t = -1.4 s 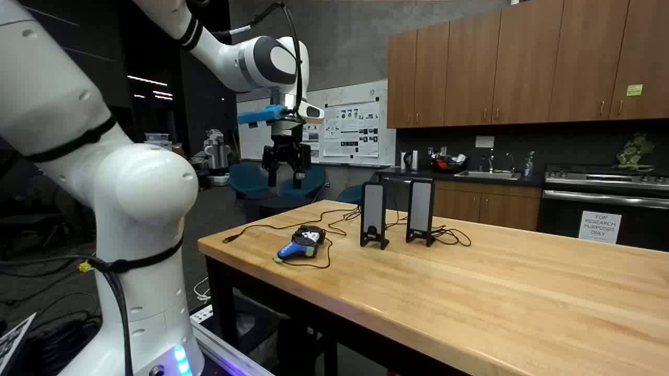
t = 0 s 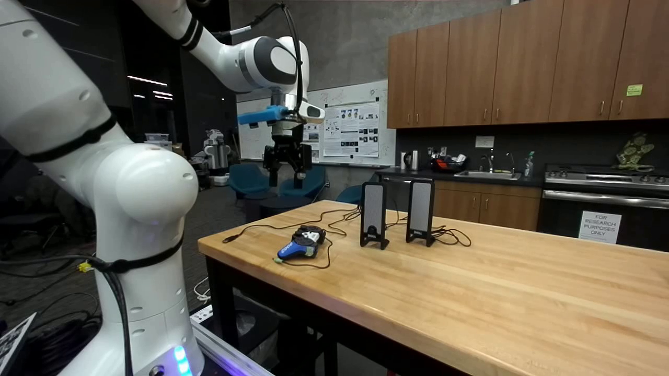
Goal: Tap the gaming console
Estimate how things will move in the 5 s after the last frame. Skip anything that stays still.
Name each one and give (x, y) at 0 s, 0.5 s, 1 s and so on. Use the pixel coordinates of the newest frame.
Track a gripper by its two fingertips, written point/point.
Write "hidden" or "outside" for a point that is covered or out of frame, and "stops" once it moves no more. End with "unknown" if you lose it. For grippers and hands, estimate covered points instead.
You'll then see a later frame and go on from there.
gripper: (297, 189)/(274, 186) (306, 188)/(284, 185) (306, 196)/(293, 193) (301, 199)/(301, 199) (305, 203)/(305, 203) (308, 209)/(308, 209) (312, 212)/(312, 212) (315, 213)/(315, 213) (315, 220)/(315, 220) (314, 225)/(314, 225) (313, 228)/(313, 228)

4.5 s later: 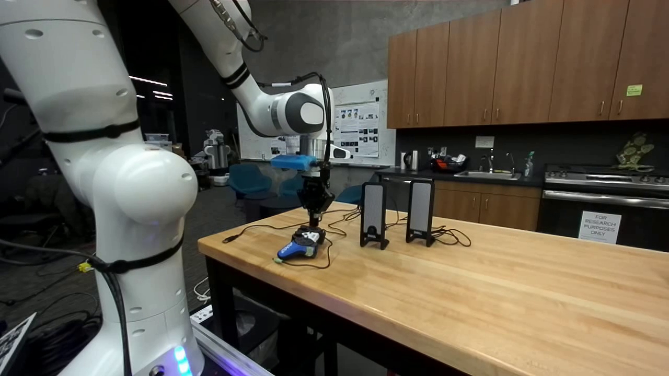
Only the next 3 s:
gripper: (314, 225)/(314, 225) (313, 228)/(313, 228) (315, 224)/(315, 224) (320, 213)/(320, 213) (319, 207)/(312, 206) (313, 206)/(293, 202) (304, 201)/(279, 198)

